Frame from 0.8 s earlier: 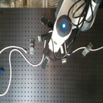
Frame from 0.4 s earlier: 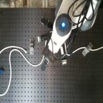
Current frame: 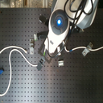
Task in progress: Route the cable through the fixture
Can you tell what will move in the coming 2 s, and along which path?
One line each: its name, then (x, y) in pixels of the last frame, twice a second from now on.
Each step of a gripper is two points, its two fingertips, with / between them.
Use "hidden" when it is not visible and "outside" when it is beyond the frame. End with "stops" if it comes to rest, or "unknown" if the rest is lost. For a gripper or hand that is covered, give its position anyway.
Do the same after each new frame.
robot's right gripper: (58, 38)/(58, 37) (58, 40)/(59, 39) (58, 37)/(59, 37) (58, 38)/(58, 38) (57, 39)/(58, 39)

